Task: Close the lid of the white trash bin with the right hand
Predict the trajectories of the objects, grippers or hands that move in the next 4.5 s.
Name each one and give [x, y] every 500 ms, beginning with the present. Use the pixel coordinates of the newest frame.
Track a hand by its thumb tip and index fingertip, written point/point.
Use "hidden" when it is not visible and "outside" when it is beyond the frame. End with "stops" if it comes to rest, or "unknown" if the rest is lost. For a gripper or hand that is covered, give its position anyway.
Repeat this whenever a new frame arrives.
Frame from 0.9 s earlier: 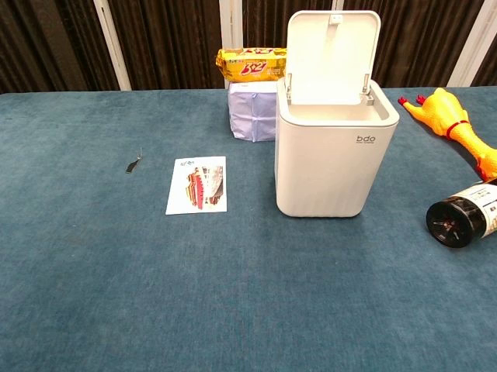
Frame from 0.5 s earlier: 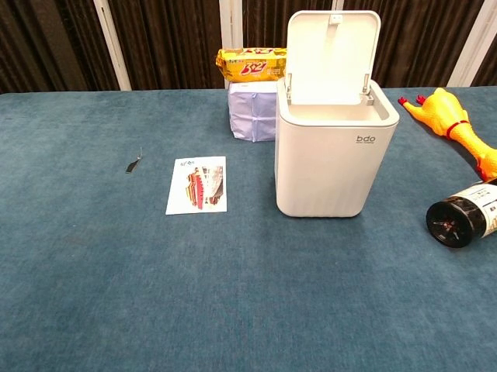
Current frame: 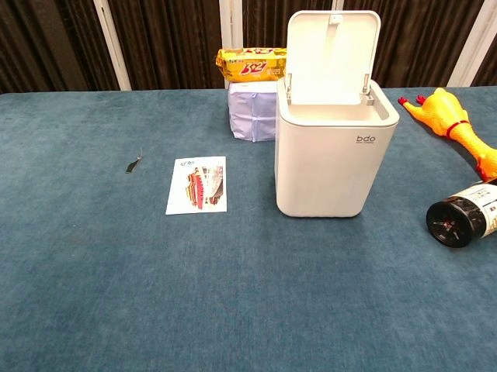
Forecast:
white trash bin with hinged lid: [332, 124] [332, 124] [332, 124] [332, 125] [328, 131] [323, 141] stops
right robot hand: outside outside [406, 12]/[399, 2] [392, 25]/[373, 15] [383, 40]/[347, 39] [387, 74]/[343, 78] [386, 108]/[342, 102] [397, 94]/[354, 88] outside outside

